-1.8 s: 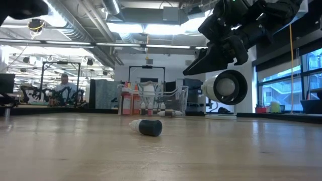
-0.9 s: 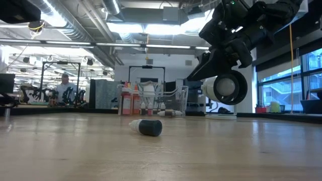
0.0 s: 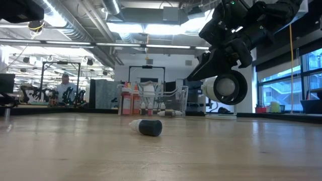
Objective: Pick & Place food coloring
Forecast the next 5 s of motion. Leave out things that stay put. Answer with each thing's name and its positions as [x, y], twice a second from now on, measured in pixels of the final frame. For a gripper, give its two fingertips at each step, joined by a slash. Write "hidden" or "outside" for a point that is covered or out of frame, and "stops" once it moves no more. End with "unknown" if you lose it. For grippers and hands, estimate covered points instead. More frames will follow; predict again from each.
blue food coloring bottle: hidden hidden hidden [36, 74] [131, 61] [144, 75] [141, 85] [138, 94] [135, 101] stops
robot's left gripper: outside outside outside [40, 49]/[26, 45] [135, 44]/[137, 44] [138, 66]/[141, 66] [137, 81]/[140, 82] [136, 85]/[139, 86] [137, 59]/[140, 58] [164, 42]/[160, 35] [163, 77]/[153, 72]

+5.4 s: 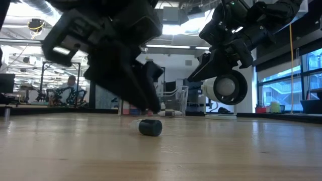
small dark bottle with white cap: [146, 127] [137, 127] hidden [130, 126] [129, 126] [131, 126] [136, 110] [143, 82] [151, 63] [167, 78] [172, 96]
robot's left gripper: [159, 107]/[147, 105] [154, 131]/[141, 133] [143, 138]/[127, 141] [141, 139]/[122, 144] [138, 141]/[117, 147] [140, 139]/[119, 144] [136, 142]/[122, 145] [154, 108]/[150, 109] [162, 59]/[163, 59] [177, 75]/[179, 75] [180, 96]/[182, 96]

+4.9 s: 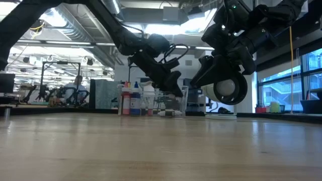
small dark bottle with white cap: [173, 94] [172, 102] [170, 112] stops
robot's left gripper: [180, 96]/[183, 96] [182, 95]/[184, 95] [187, 80]/[189, 79] [203, 47]/[204, 44] [205, 34]/[207, 30] stops
robot's right gripper: [196, 85]/[191, 85] [195, 82]/[191, 83] [237, 61]/[230, 68] outside/[321, 38] outside outside outside outside outside outside outside

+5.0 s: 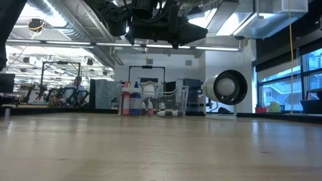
violet food coloring bottle: hidden hidden [286, 80] [192, 47] [173, 82] [171, 98] stops
robot's left gripper: [205, 34]/[207, 31] [193, 20]/[193, 15] [166, 17]/[164, 11] [156, 16]/[154, 9] [144, 46]/[145, 42] [138, 53]/[140, 50] [139, 53]/[140, 50] [138, 50]/[138, 47] [160, 41]/[159, 36] [186, 44]/[186, 40] [181, 54]/[180, 46]
robot's right gripper: outside outside [299, 60]/[293, 64] [203, 30]/[199, 34] [175, 63]/[171, 66] [176, 79]/[169, 81] [176, 67]/[166, 71] [210, 30]/[200, 42] [227, 43]/[220, 49] [237, 65]/[227, 67] [237, 65]/[227, 67]

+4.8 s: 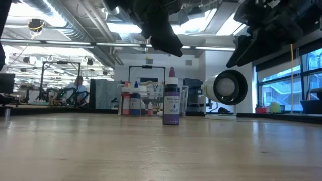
violet food coloring bottle: [171, 100] [171, 100] [171, 100] [171, 100] [171, 94] [165, 75] [144, 88] [138, 93] [135, 98] [134, 99] [133, 99]
robot's left gripper: [182, 54]/[181, 46] [182, 68]/[182, 62] [175, 83]/[175, 79] [174, 85]/[174, 82] [174, 85]/[173, 84] [163, 57]/[165, 56] [143, 74]/[147, 74] [136, 79]/[140, 80] [135, 86]/[139, 86] [131, 89]/[136, 89] [132, 89]/[137, 89]

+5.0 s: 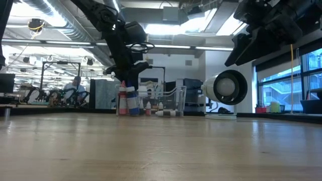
robot's left gripper: [132, 89]/[137, 89] [132, 89]/[137, 89] [135, 83]/[141, 83] [142, 60]/[147, 58] [117, 46]/[119, 41] [99, 52]/[100, 46] [89, 55]/[91, 50] [87, 58]/[89, 54] stops
robot's right gripper: [236, 64]/[226, 66] [236, 64]/[226, 66] [236, 64]/[226, 66] [239, 70]/[228, 71] [253, 58]/[243, 64] [263, 39]/[252, 49] [271, 35]/[260, 47] [262, 47]/[253, 57] stops

